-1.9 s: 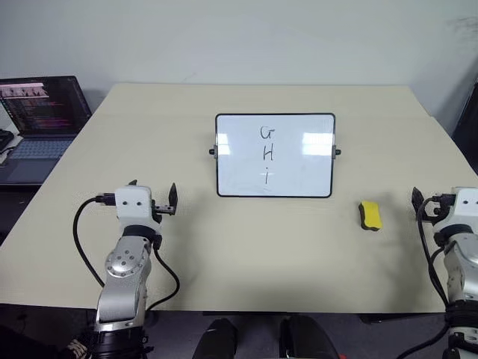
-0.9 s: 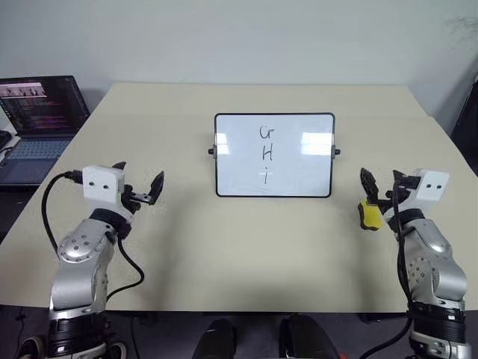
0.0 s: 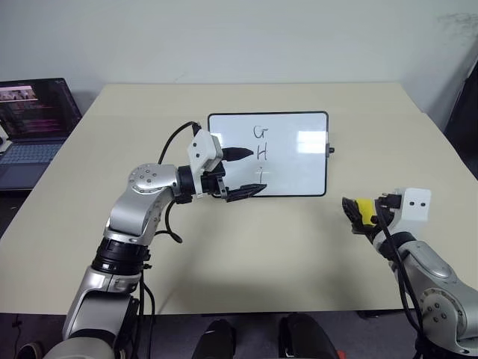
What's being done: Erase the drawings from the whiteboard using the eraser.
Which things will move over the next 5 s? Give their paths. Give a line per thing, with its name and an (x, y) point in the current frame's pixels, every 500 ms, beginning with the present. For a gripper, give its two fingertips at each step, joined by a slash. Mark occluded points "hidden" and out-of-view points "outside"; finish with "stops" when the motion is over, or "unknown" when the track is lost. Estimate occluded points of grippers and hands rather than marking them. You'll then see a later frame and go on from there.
yellow and black eraser: (364, 213) (364, 213) (364, 213) (364, 213) (365, 212) (364, 208) (345, 168) (289, 145) (267, 132) (255, 127) (251, 132)
left gripper: (254, 153)/(267, 185) (258, 159)/(270, 191) (258, 163)/(269, 196) (258, 164)/(269, 197) (258, 165)/(269, 198) (252, 163)/(266, 195) (217, 147)/(241, 169) (199, 138)/(228, 156) (205, 130)/(234, 144) (197, 138)/(225, 152) (195, 140)/(223, 154)
right gripper: (343, 197)/(378, 199) (350, 198)/(381, 194) (348, 202)/(378, 197) (349, 201)/(378, 197) (353, 203)/(372, 199) (353, 198)/(371, 195) (332, 161)/(351, 158) (275, 142)/(291, 132) (254, 132)/(268, 119) (245, 129)/(258, 116) (241, 134)/(254, 122)

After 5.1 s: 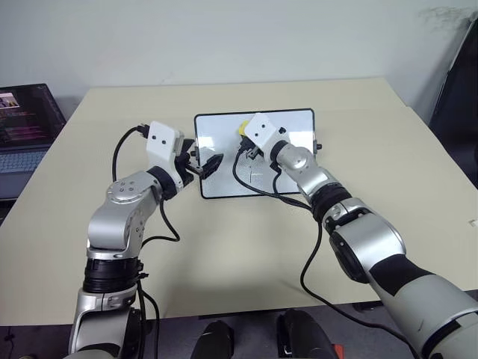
yellow and black eraser: (250, 133) (254, 132) (268, 130) (273, 131) (279, 140) (288, 166) (277, 156) (266, 139) (271, 130) (248, 153) (259, 144)
left gripper: (195, 140)/(223, 154) (201, 141)/(229, 155) (201, 141)/(229, 156) (202, 142)/(230, 156) (202, 144)/(230, 158) (196, 154)/(224, 168) (196, 158)/(224, 172) (197, 159)/(224, 173) stops
right gripper: (240, 135)/(253, 123) (244, 135)/(257, 123) (258, 133)/(271, 120) (263, 133)/(276, 121) (268, 140)/(282, 129) (272, 162)/(288, 153) (262, 154)/(277, 143) (254, 140)/(267, 127) (261, 131)/(274, 119) (240, 156)/(249, 143) (249, 147)/(259, 133)

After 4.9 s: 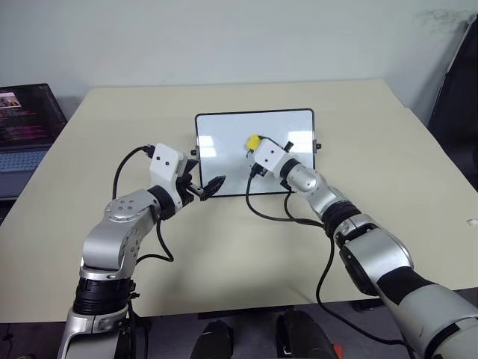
yellow and black eraser: (258, 147) (259, 142) (253, 161) (249, 160) (251, 153) (275, 168) (304, 192) (274, 162) (257, 156) (246, 185) (249, 130)
left gripper: (199, 161)/(226, 176) (201, 161)/(227, 176) (201, 161)/(227, 176) (202, 161)/(228, 176) (202, 162)/(229, 177) (189, 169)/(216, 183) (179, 176)/(206, 191) (182, 168)/(210, 183) (188, 164)/(215, 181) (190, 163)/(217, 181) (193, 167)/(219, 184)
right gripper: (249, 149)/(258, 135) (251, 145)/(260, 131) (245, 164)/(251, 150) (240, 163)/(247, 149) (240, 154)/(252, 142) (259, 166)/(275, 156) (288, 191)/(302, 180) (261, 164)/(272, 150) (247, 158)/(255, 144) (237, 188)/(241, 175) (238, 132)/(243, 115)

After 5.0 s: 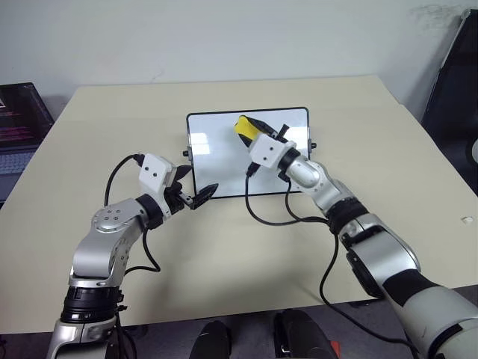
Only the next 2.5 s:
yellow and black eraser: (249, 130) (235, 159) (243, 158) (282, 167) (320, 184) (358, 200)
left gripper: (193, 167)/(219, 184) (195, 167)/(220, 185) (200, 169)/(224, 186) (219, 175)/(239, 197) (250, 185)/(262, 213) (280, 194)/(285, 228)
right gripper: (238, 132)/(243, 115) (226, 162)/(230, 147) (231, 161)/(238, 146) (269, 167)/(279, 154) (307, 180)/(322, 171) (345, 192)/(364, 188)

